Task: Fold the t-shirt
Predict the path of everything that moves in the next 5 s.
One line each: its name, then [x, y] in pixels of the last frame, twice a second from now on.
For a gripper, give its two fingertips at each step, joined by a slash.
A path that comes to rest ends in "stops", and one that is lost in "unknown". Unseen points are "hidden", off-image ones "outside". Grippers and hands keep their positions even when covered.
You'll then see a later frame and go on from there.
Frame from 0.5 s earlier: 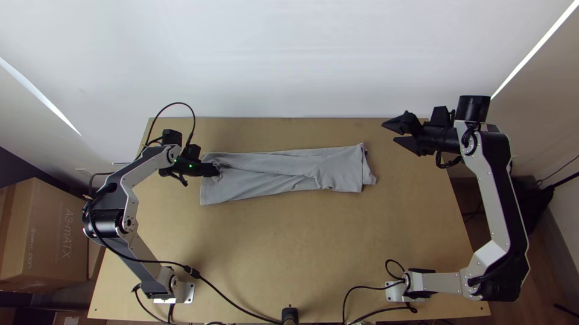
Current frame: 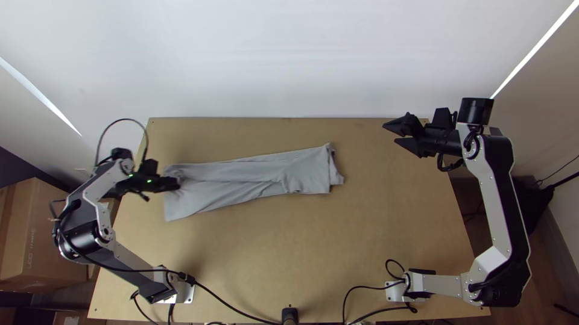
grey t-shirt: [254, 180] [262, 175] [271, 170] [278, 171] [285, 172] stops
robot's left gripper: [172, 189]/[189, 186] [171, 160]/[190, 162] [235, 147]/[255, 150] [271, 151]/[292, 154] [304, 151]/[324, 157] [269, 107]/[291, 109] [191, 93]/[215, 89] [156, 101]/[182, 94] stops
robot's right gripper: [381, 123]/[394, 139] [371, 131]/[385, 146] [375, 137]/[389, 152] [377, 144]/[391, 159] [374, 160]/[389, 175] [329, 166]/[350, 171] [279, 155]/[301, 156] [270, 160]/[290, 161] [299, 172]/[321, 174] [322, 165]/[344, 170] [316, 149]/[332, 158]

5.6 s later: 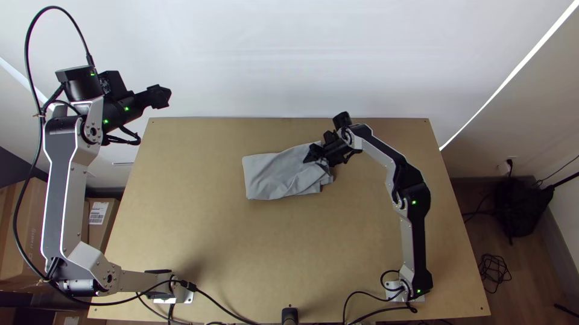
grey t-shirt: [288, 172] [328, 147] [393, 137] stops
robot's left gripper: [149, 99]/[175, 92] [149, 99]/[174, 92] [148, 99]/[174, 91] [146, 98]/[172, 90] [142, 97]/[169, 89] [118, 106]/[147, 99] [98, 144]/[134, 145] [123, 186]/[155, 187] [153, 197]/[178, 195] [160, 199]/[183, 197] [158, 199]/[182, 196]
robot's right gripper: [299, 160]/[315, 167] [342, 137]/[355, 149] [408, 134]/[418, 151] [411, 147]/[426, 161] [432, 145]/[456, 153] [482, 118]/[520, 129] [525, 137]/[577, 141] [452, 189]/[494, 183] [394, 191]/[424, 185] [381, 198]/[407, 195] [382, 198]/[407, 195]

